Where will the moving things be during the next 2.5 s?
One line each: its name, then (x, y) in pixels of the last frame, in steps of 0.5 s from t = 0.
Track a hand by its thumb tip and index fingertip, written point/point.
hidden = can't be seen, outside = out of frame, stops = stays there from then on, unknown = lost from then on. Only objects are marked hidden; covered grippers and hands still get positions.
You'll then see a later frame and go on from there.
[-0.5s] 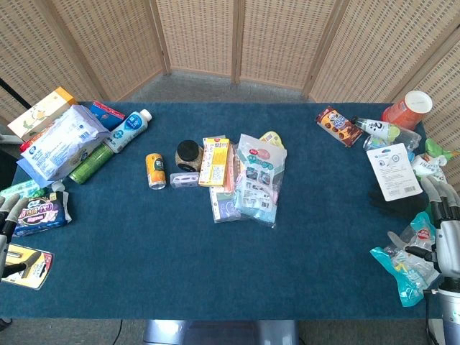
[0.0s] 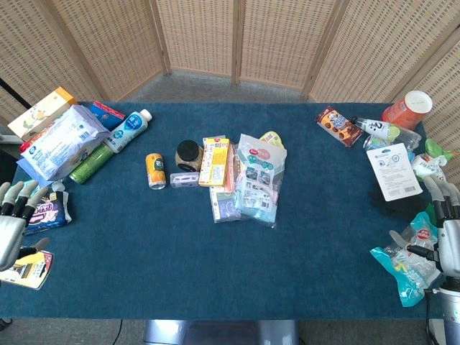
left robot hand: (47, 240)/(46, 189) (109, 191)/(117, 165) (144, 172)/(155, 154) (158, 180)/(169, 158) (162, 180)/(169, 164) (159, 165)/(165, 155)
right robot hand: (391, 231)/(426, 178) (395, 230)/(433, 176) (398, 229)/(439, 175) (402, 228)/(445, 174) stops

